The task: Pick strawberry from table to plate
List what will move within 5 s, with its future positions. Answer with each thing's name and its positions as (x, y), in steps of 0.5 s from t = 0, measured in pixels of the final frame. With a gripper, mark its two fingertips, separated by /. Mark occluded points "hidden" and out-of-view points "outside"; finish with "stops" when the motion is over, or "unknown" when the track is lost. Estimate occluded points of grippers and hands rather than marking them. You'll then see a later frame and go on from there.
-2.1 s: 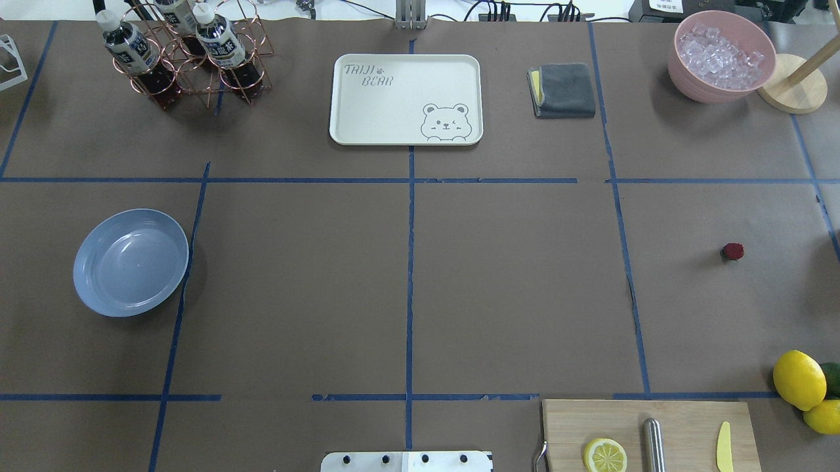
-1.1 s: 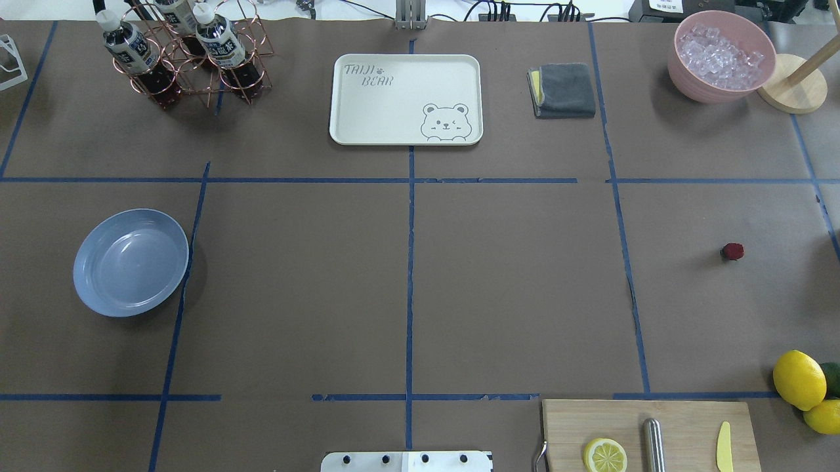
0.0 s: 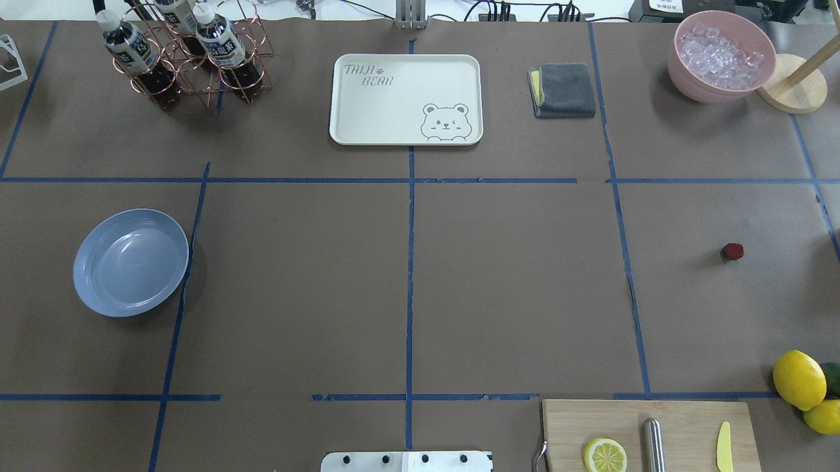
blue plate: (131, 262) (131, 262) (131, 262) (131, 262) (131, 262) (134, 262) (139, 262) (194, 251) (291, 232) (363, 244) (408, 256)
robot's left gripper: outside outside outside outside/(36, 245) (44, 245)/(80, 252) (65, 249)/(97, 256) (79, 257)/(98, 261) (108, 245)/(111, 246) (218, 232)/(221, 232) (340, 256)/(342, 255) (356, 271)/(358, 270)

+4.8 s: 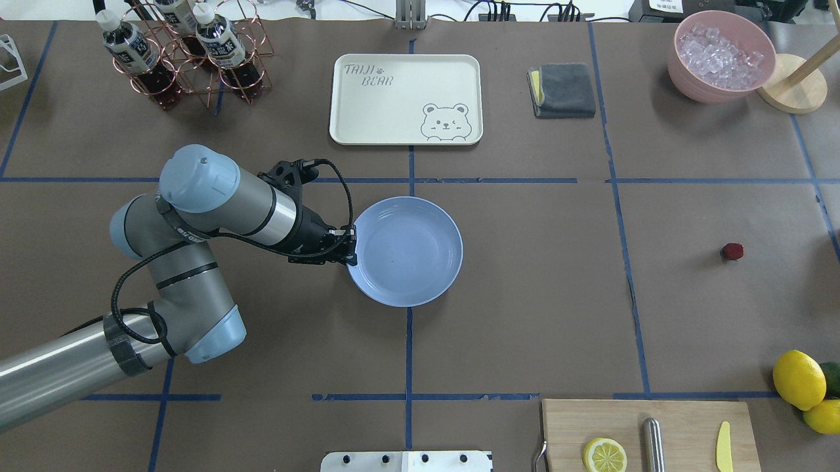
blue plate: (406, 252) (411, 263) (413, 270) stops
red strawberry: (732, 252) (732, 252) (732, 252) (732, 252) (732, 252) (732, 252) (732, 252) (732, 252) (732, 252) (698, 240) (597, 238)
robot's left gripper: (353, 264)/(355, 263) (358, 274)/(360, 273) (362, 279)/(364, 278) (355, 274)/(375, 269) (302, 250)/(340, 240) (249, 240)/(287, 234) (243, 241)/(281, 235) (242, 241)/(280, 235) (239, 242)/(277, 236) (237, 241)/(275, 235) (194, 241)/(232, 240)
robot's right gripper: outside outside outside outside (759, 242)/(804, 239) (711, 249)/(752, 248) (708, 250)/(743, 249) (713, 253)/(739, 251) (713, 253)/(734, 252) (691, 242)/(705, 242) (582, 231)/(596, 234)

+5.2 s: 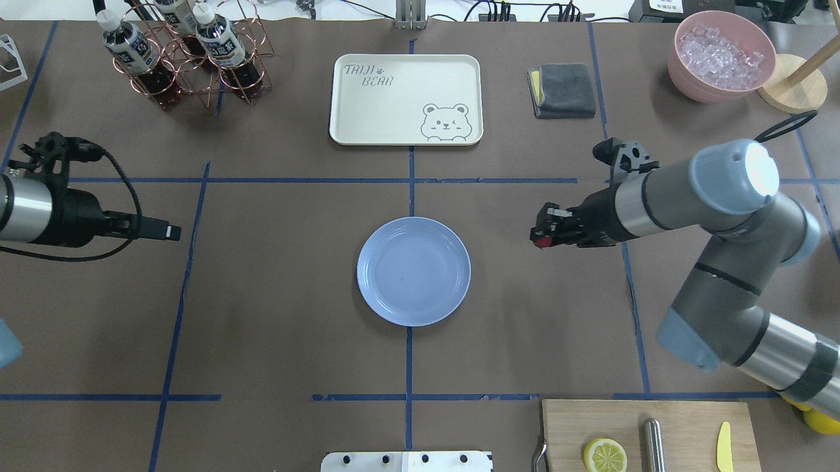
red strawberry: (542, 239) hidden hidden hidden hidden hidden hidden hidden (416, 278) stops
robot's left gripper: (157, 232)/(195, 235) (49, 227)/(85, 241) (10, 226)/(47, 244) (9, 226)/(46, 244) (9, 225)/(47, 243) (9, 225)/(47, 243) (10, 225)/(48, 243) (9, 226)/(47, 243) (5, 227)/(43, 246) outside outside
robot's right gripper: (527, 238)/(541, 243) (411, 269)/(427, 275) (388, 274)/(404, 279) (394, 275)/(411, 280) (401, 276)/(417, 281) (404, 276)/(420, 281) (405, 276)/(422, 281) (394, 265)/(439, 280) (479, 250)/(533, 266) (688, 218)/(745, 220) outside

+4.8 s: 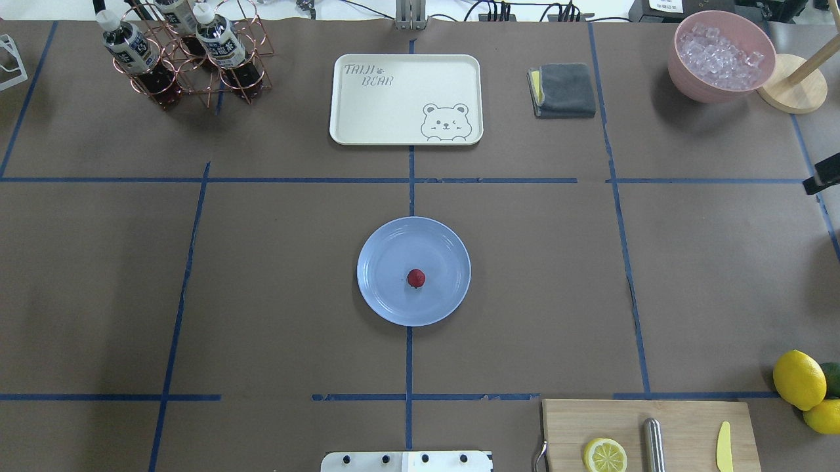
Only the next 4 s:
robot's right gripper: (804, 193)/outside outside outside outside outside outside outside stops

